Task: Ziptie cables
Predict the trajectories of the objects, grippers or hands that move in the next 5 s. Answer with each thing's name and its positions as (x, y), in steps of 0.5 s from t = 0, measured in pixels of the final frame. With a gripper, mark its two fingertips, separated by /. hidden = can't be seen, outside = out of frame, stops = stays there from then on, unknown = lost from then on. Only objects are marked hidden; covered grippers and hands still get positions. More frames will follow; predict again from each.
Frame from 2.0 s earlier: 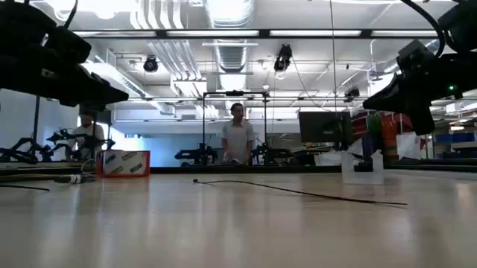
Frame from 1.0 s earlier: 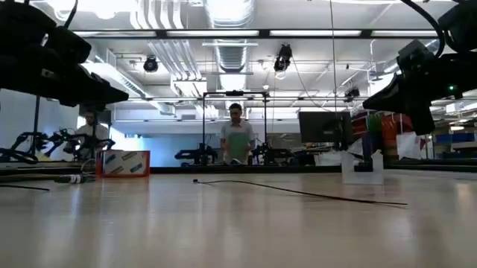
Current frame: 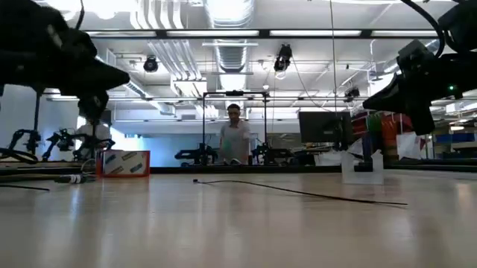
multicolored cable bundle: (36, 179) (36, 179) (36, 179) (36, 179) (36, 179) (36, 179) (37, 179) (44, 179) (49, 179) (51, 179) (54, 179)
left gripper: (130, 76)/(128, 80) (133, 79)/(131, 83) (127, 100)/(133, 97) (98, 101)/(112, 102) (60, 157)/(99, 155) (70, 179)/(97, 183) (81, 182)/(96, 183) (95, 182)/(109, 182) (106, 183)/(120, 181) (107, 183)/(121, 180) (112, 182)/(122, 179)

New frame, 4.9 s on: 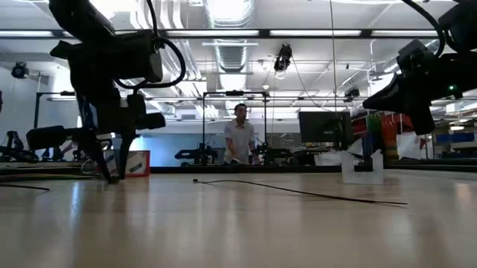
multicolored cable bundle: (54, 179) (57, 179) (101, 170) (132, 149) (174, 177) (198, 187) (201, 188) (201, 188) (201, 186) (194, 182) (188, 177)
black zip tie: (300, 192) (300, 192) (300, 192) (300, 192) (285, 199) (294, 200) (297, 199) (297, 199) (297, 199) (290, 198) (283, 197)
left gripper: (110, 182)/(122, 179) (117, 182)/(122, 179) (182, 142)/(187, 138) outside outside (151, 63)/(160, 54) (196, 103)/(205, 99) (206, 165)/(234, 164) (231, 198)/(240, 186) (215, 182)/(222, 174) (199, 167)/(203, 162)
right gripper: (363, 106)/(363, 103) (363, 106)/(363, 103) (363, 106)/(363, 103) (363, 106)/(363, 103) (363, 106)/(363, 103) (361, 103)/(361, 99) (356, 83)/(356, 79) (355, 83)/(355, 79) (354, 84)/(354, 80) (352, 69)/(352, 65) (350, 54)/(351, 50)

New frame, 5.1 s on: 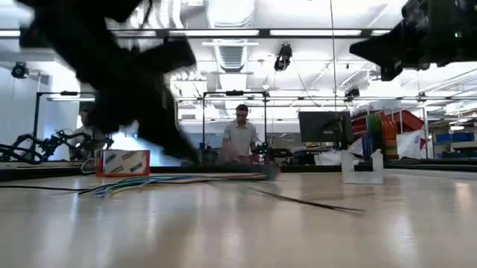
multicolored cable bundle: (186, 176) (191, 168) (195, 160) (197, 153) (195, 149) (192, 134) (191, 134) (193, 133) (192, 131) (187, 128) (177, 122)
left gripper: (195, 164)/(200, 159) (193, 138)/(197, 134) (191, 113)/(195, 108) (186, 90)/(191, 85) (177, 71)/(185, 66) (171, 24)/(167, 9) (195, 12)/(198, 4) (197, 2)/(201, 1) outside outside outside
right gripper: (350, 51)/(350, 47) (289, 72)/(288, 67) (228, 93)/(225, 87) (195, 99)/(190, 92) (202, 81)/(198, 75) (240, 3)/(238, 0) (208, 17)/(206, 11) (209, 7)/(206, 2) (217, 2)/(215, 0) (221, 2)/(220, 0) (222, 4)/(222, 0)

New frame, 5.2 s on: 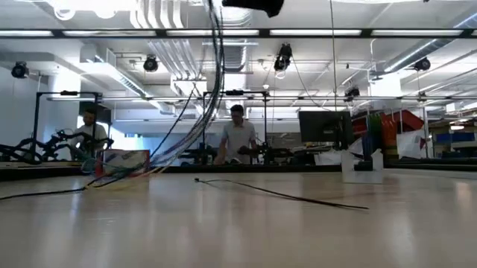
multicolored cable bundle: (173, 119) (160, 100) (137, 97) (141, 100) (141, 100) (141, 100) (143, 100) (143, 100) (140, 100) (139, 100) (174, 94)
black zip tie: (282, 194) (282, 194) (282, 194) (282, 193) (283, 188) (284, 184) (284, 184) (276, 165) (237, 115) (204, 98) (229, 149)
right gripper: (223, 4)/(223, 0) (229, 108)/(224, 98) (204, 170)/(198, 162) (211, 182)/(206, 178) (207, 152)/(203, 148) (187, 146)/(183, 141) (171, 175)/(167, 171) (169, 159)/(165, 156) (156, 85)/(153, 83) (167, 46)/(166, 42) (215, 110)/(213, 107)

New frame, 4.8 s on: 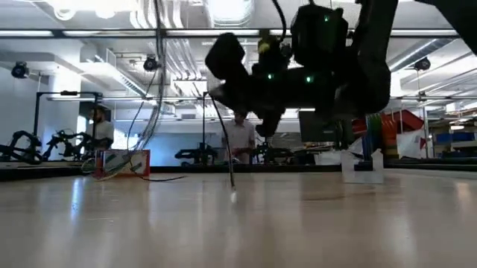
multicolored cable bundle: (147, 98) (214, 88) (233, 83) (265, 93) (233, 104) (91, 115) (204, 143) (317, 170) (300, 172) (292, 167) (279, 167)
black zip tie: (227, 141) (233, 161) (230, 164) (230, 164) (231, 165) (231, 167) (231, 170) (231, 173) (247, 177) (218, 158) (176, 168)
left gripper: outside outside outside outside outside outside outside (203, 70)/(204, 64) (179, 96)/(181, 91) (179, 66)/(180, 61) (165, 74)/(167, 69)
right gripper: (210, 95)/(209, 92) (222, 133)/(220, 129) (217, 135)/(215, 132) (215, 134)/(214, 132) (215, 138)/(213, 135) (215, 139)/(213, 137) (212, 143)/(211, 140) (210, 147)/(209, 144) (208, 146)/(206, 143) (183, 120)/(181, 117) (191, 137)/(190, 134)

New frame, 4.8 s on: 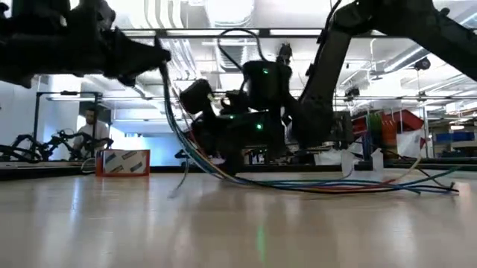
multicolored cable bundle: (280, 165) (278, 171) (278, 174) (282, 175) (291, 176) (297, 177) (301, 178) (298, 178) (296, 180) (298, 182) (317, 184)
black zip tie: (187, 162) (160, 177) (158, 183) (168, 186) (174, 189) (208, 190) (262, 191) (275, 183) (280, 184) (282, 182) (279, 176)
left gripper: (169, 59)/(171, 53) (160, 97)/(161, 92) (157, 118)/(159, 115) (158, 114)/(160, 109) (164, 106)/(166, 100) (172, 114)/(173, 106) (178, 129)/(180, 118) (172, 124)/(175, 112) (169, 110)/(173, 97) (169, 92)/(171, 69) (219, 127)/(224, 105)
right gripper: (186, 136)/(184, 132) (199, 140)/(198, 137) (216, 141)/(214, 138) (230, 135)/(229, 131) (222, 125)/(221, 120) (212, 118)/(211, 112) (209, 114)/(208, 108) (231, 123)/(229, 117) (242, 126)/(240, 121) (247, 123)/(246, 118) (243, 115)/(241, 111)

